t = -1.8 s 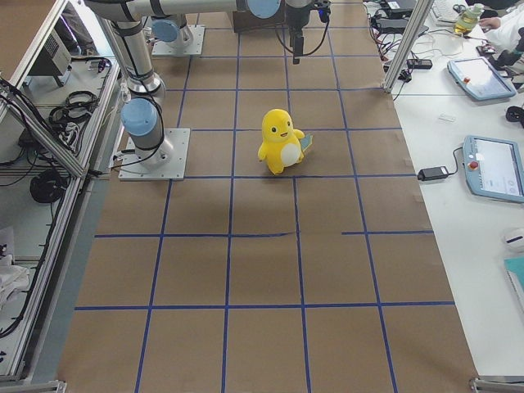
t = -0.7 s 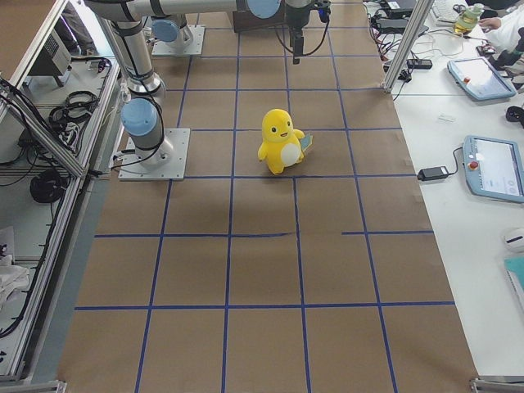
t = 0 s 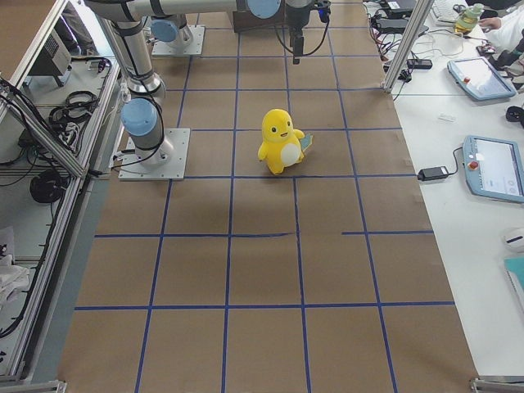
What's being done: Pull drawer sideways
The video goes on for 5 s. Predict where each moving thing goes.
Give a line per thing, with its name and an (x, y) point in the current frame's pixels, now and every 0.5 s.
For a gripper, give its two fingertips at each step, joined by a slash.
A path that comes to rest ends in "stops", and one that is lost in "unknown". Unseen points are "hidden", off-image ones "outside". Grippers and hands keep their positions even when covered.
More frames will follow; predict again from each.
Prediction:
robot's left gripper: outside/(269, 0) outside/(264, 15) (253, 2)/(255, 22) outside/(254, 18) outside/(262, 11) outside/(264, 7) outside/(264, 7) outside/(264, 1) stops

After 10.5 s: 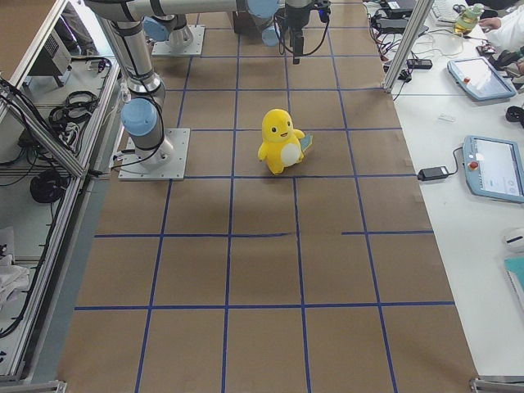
robot's left gripper: (269, 3)/(268, 7) (270, 3)/(269, 8) (271, 4)/(269, 8) (271, 4)/(270, 9) (271, 5)/(270, 10) (271, 6)/(270, 10) (271, 6)/(270, 11) (271, 7)/(270, 11) (271, 2)/(267, 16) outside/(268, 17) outside/(268, 7)

